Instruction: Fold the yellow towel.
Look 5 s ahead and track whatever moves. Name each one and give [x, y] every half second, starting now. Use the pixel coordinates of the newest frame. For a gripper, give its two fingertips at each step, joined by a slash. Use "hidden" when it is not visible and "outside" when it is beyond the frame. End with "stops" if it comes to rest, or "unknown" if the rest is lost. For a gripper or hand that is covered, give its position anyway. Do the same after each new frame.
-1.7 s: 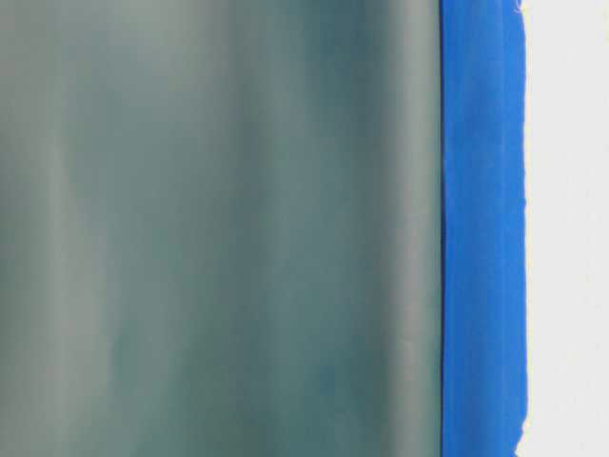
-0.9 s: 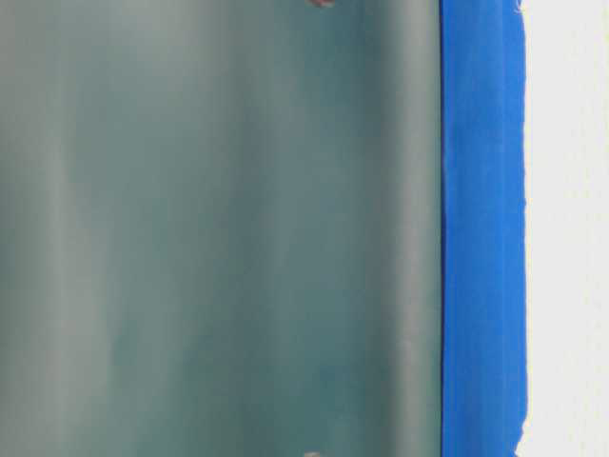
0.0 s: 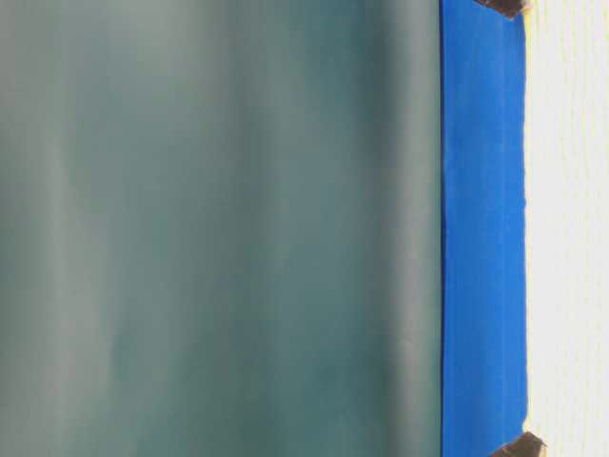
yellow checked towel: [568, 228] [567, 228] [567, 227] [563, 227] [558, 227] [587, 252] hidden hidden hidden hidden hidden
left gripper: [544, 444]/[528, 433] [536, 447]/[521, 436] [528, 450]/[515, 440] outside outside outside outside outside outside outside outside

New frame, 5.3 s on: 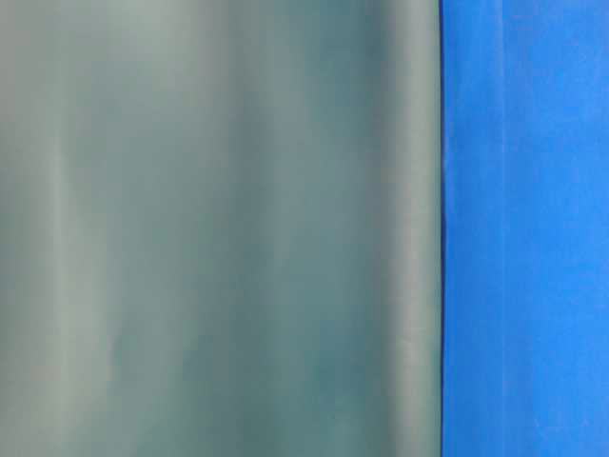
yellow checked towel: hidden hidden hidden hidden [501, 233] [502, 218] [504, 204] [500, 86] [501, 82] [512, 151] [529, 195]
left gripper: outside outside outside outside outside outside [464, 198]/[447, 190] [469, 12]/[452, 7] [473, 14]/[458, 13] [566, 106]/[549, 100] [604, 189]/[588, 160]
right gripper: outside outside outside outside outside outside [343, 140]/[347, 134] [339, 145]/[344, 139] [353, 140]/[359, 134] [372, 186]/[378, 180] [393, 227]/[399, 221]

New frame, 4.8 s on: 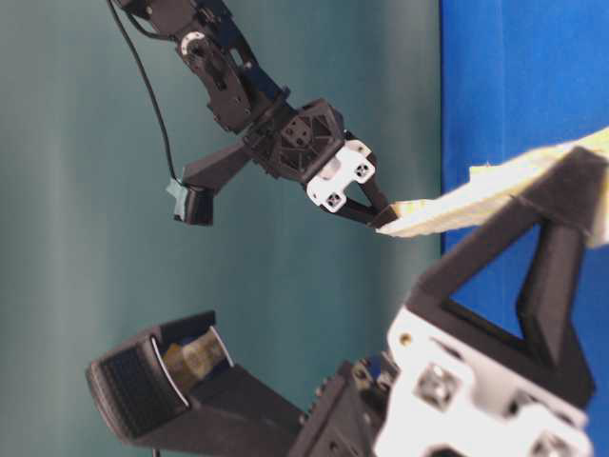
yellow checked towel: [528, 190] [531, 204] [540, 232] [544, 248] [544, 248] [544, 248] [544, 248] [544, 248] [544, 244] stops
left gripper: [603, 159]/[582, 150] [607, 247]/[598, 180] [595, 281]/[566, 234] [506, 338]/[475, 325] [418, 413]/[401, 402] [394, 390]/[380, 384] [421, 331]/[409, 328] [465, 299]/[454, 295] [483, 299]/[473, 294] [481, 301]/[473, 297] [476, 301]/[468, 297]
right gripper: [390, 226]/[396, 219] [400, 231]/[406, 225] [394, 224]/[401, 219] [360, 159]/[368, 153] [342, 83]/[351, 75] [356, 105]/[365, 98] [407, 163]/[415, 157] [455, 193]/[462, 185] [474, 188]/[480, 180] [477, 184]/[483, 177] [470, 183]/[476, 176]

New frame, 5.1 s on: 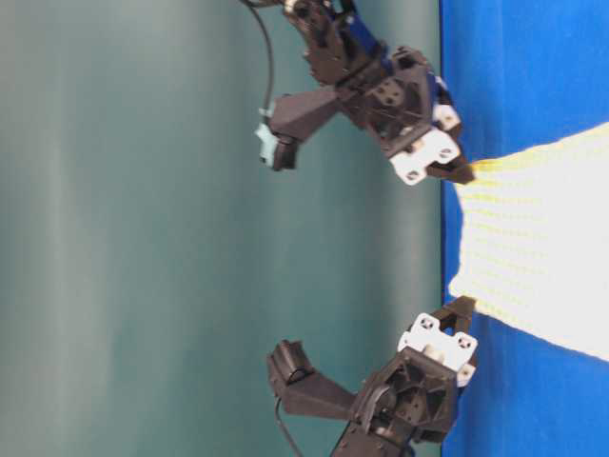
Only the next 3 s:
yellow checked towel: [540, 242] [522, 247] [523, 248] [543, 244] [561, 242] [578, 240] [581, 245]
left gripper: [475, 301]/[467, 297] [431, 311]/[424, 308] [446, 306]/[437, 302] [529, 339]/[516, 333] [572, 370]/[563, 364] [604, 400]/[603, 394] [607, 408]/[607, 395]
right gripper: [468, 183]/[474, 176] [433, 188]/[439, 182] [440, 190]/[447, 183] [484, 170]/[494, 160] [528, 155]/[540, 143] [571, 142]/[585, 129] [596, 146]/[604, 133]

